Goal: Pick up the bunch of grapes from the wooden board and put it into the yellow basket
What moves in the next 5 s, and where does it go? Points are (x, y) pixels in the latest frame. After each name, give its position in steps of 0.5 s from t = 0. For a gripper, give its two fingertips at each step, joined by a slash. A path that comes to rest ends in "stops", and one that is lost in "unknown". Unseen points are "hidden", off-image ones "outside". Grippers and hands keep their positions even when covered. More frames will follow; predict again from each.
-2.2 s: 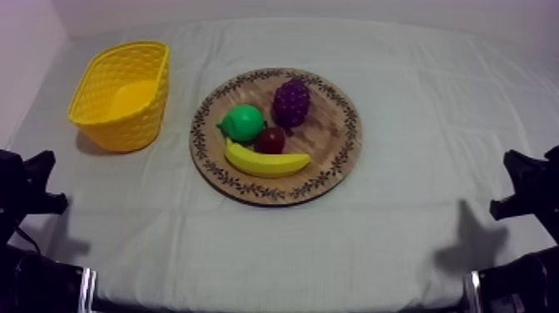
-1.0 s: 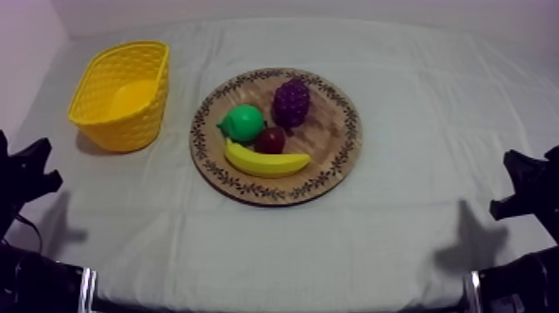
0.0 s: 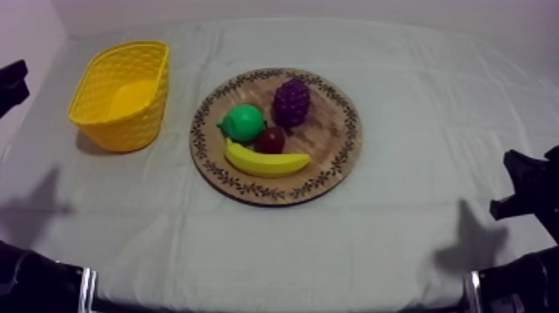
robot's left gripper: (24, 71)/(24, 71) (46, 36)/(46, 36) (76, 4)/(76, 4) outside outside outside outside (269, 12)/(269, 12) (283, 31)/(283, 31) (279, 41)/(279, 41) (268, 47)/(268, 47)

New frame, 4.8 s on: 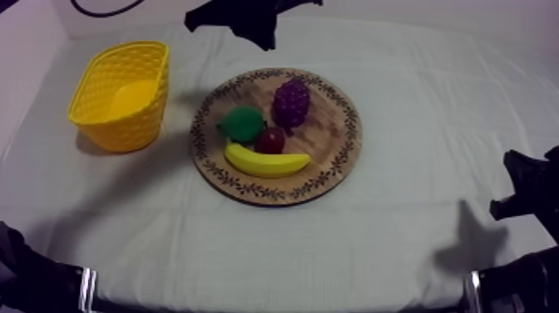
purple bunch of grapes: (291, 103) (291, 103) (291, 103) (291, 103) (291, 103) (291, 103) (291, 103) (292, 103) (294, 104) (291, 105) (273, 98)
robot's left gripper: (269, 49)/(269, 49) (263, 53)/(268, 52) (249, 48)/(296, 46) (249, 52)/(302, 52) (260, 67)/(309, 71) (266, 85)/(311, 88) (270, 100)/(312, 103) (271, 101)/(311, 105) (272, 104)/(312, 108) (271, 104)/(308, 108) (271, 94)/(307, 100)

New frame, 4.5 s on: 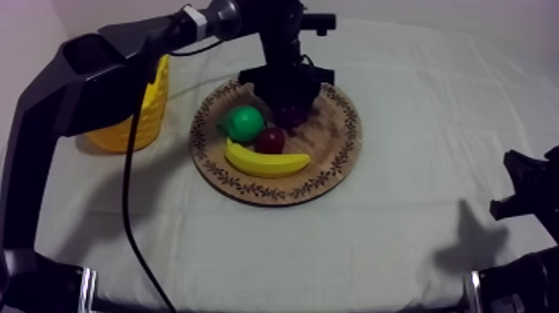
purple bunch of grapes: (291, 105) (273, 98) (256, 92) (213, 93) (142, 73) (86, 50) (85, 58) (96, 73) (105, 86) (108, 95) (112, 104)
robot's left gripper: (271, 104)/(308, 108) (271, 94)/(307, 100) (248, 80)/(287, 91) (205, 87)/(246, 104) (134, 72)/(174, 80) (68, 48)/(106, 43) (76, 54)/(112, 47) (93, 80)/(128, 75) (96, 86)/(131, 81) (97, 80)/(138, 73) (94, 74)/(137, 66)

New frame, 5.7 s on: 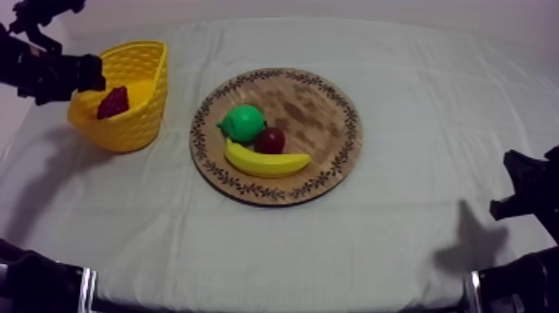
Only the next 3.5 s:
robot's left gripper: (70, 95)/(108, 87) (65, 120)/(88, 119) (62, 150)/(66, 150) (55, 158)/(56, 158) (48, 157)/(49, 157) (53, 156)/(53, 156) stops

